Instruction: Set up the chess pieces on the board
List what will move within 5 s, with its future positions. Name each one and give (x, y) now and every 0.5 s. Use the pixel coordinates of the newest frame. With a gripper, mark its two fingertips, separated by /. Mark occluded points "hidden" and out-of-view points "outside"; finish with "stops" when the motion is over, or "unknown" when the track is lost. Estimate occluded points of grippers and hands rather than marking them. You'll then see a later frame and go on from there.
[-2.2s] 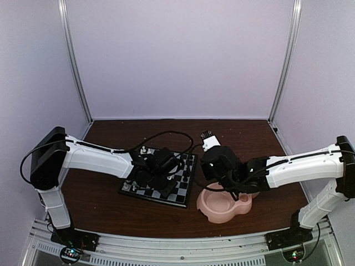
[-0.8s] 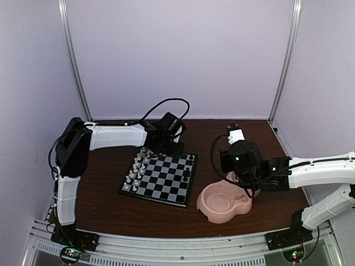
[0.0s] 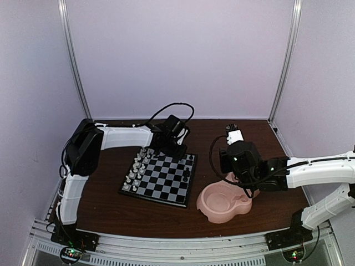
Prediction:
left gripper: (181, 155)/(183, 153) (182, 156)/(184, 154) (183, 156)/(184, 154) (183, 157)/(184, 155) (180, 156)/(183, 152) (171, 153)/(174, 148) (164, 162)/(166, 157) (159, 167)/(160, 162) (156, 165)/(158, 160) stops
right gripper: (222, 163)/(227, 161) (222, 163)/(227, 161) (221, 163)/(226, 162) (220, 164)/(225, 162) (220, 164)/(225, 163) (222, 167)/(227, 165) (236, 173)/(240, 170) (245, 182)/(248, 179) (239, 186)/(242, 184) (240, 185)/(241, 184) (242, 179)/(244, 178)

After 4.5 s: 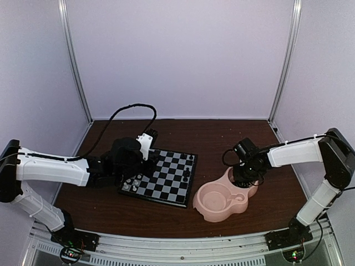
left gripper: (155, 165)/(157, 160) (155, 165)/(157, 160) (151, 163)/(153, 158) (149, 164)/(151, 159) (166, 172)/(167, 167) (169, 173)/(170, 168) (146, 166)/(147, 161) (137, 165)/(138, 160) (138, 165)/(138, 160) (140, 165)/(140, 160) (148, 168)/(149, 164)
right gripper: (240, 185)/(241, 183) (242, 179)/(244, 178) (229, 175)/(230, 174) (196, 175)/(197, 173) (183, 187)/(184, 185) (179, 191)/(180, 189) (165, 192)/(167, 190) (164, 191)/(166, 189) (162, 192)/(163, 190) (161, 189)/(163, 187) (171, 182)/(173, 180)

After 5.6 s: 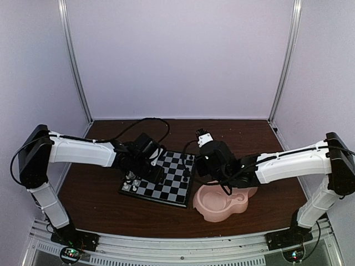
left gripper: (163, 178)/(165, 175) (164, 179)/(166, 175) (165, 180)/(168, 176) (165, 180)/(167, 176) (162, 178)/(164, 174) (159, 176)/(161, 172) (159, 174)/(161, 170) (157, 172)/(159, 168) stops
right gripper: (197, 167)/(199, 166) (195, 169)/(197, 167) (195, 169)/(196, 168) (193, 166)/(195, 164) (188, 162)/(189, 159) (192, 158)/(194, 156) (205, 152)/(206, 150) (207, 154)/(209, 153) (209, 156)/(212, 155) (211, 156)/(214, 155) (213, 158)/(216, 157)

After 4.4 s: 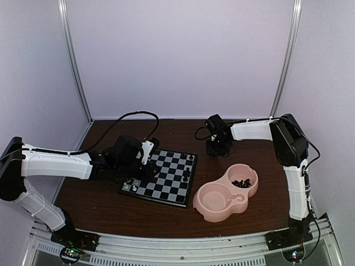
left gripper: (157, 172)/(159, 168) (157, 172)/(159, 168) (157, 173)/(159, 168) (157, 173)/(159, 168) (156, 172)/(157, 168) (153, 171)/(154, 166) (151, 170)/(151, 164) (160, 168)/(159, 162) (161, 168)/(161, 163) stops
right gripper: (210, 155)/(214, 155) (212, 158)/(216, 157) (213, 158)/(216, 157) (213, 157)/(215, 156) (213, 157)/(215, 156) (203, 160)/(205, 159) (179, 167)/(180, 164) (175, 170)/(176, 168) (169, 171)/(170, 169) (164, 171)/(165, 168) (164, 171)/(165, 168)

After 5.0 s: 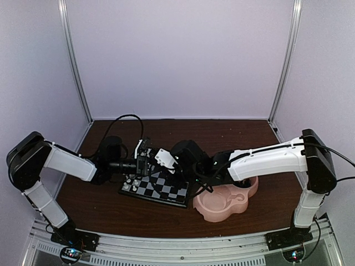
left gripper: (162, 167)/(162, 165) (162, 167)/(162, 165) (161, 168)/(161, 166) (163, 169)/(164, 166) (170, 164)/(171, 162) (176, 156)/(178, 154) (178, 154)/(180, 152) (180, 155)/(182, 153) (181, 156)/(183, 154) stops
right gripper: (164, 171)/(165, 168) (163, 172)/(165, 168) (169, 171)/(172, 166) (184, 168)/(187, 164) (205, 163)/(209, 159) (212, 157)/(217, 155) (216, 156)/(220, 154) stops

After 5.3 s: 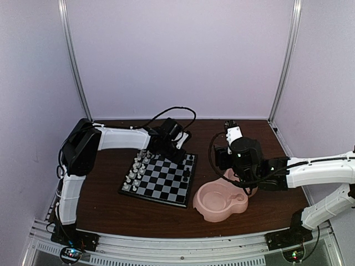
left gripper: (181, 159)/(183, 157) (181, 160)/(183, 157) (181, 160)/(183, 158) (181, 161)/(183, 159) (178, 160)/(180, 157) (175, 159)/(178, 155) (165, 160)/(167, 156) (153, 168)/(155, 163) (150, 169)/(152, 164) stops
right gripper: (216, 156)/(221, 154) (216, 156)/(220, 154) (216, 156)/(220, 154) (216, 156)/(220, 154) (216, 156)/(220, 154) (216, 156)/(220, 154) (225, 165)/(229, 163) (237, 177)/(241, 175) (238, 184)/(241, 182) (238, 184)/(240, 183) (237, 174)/(239, 173)

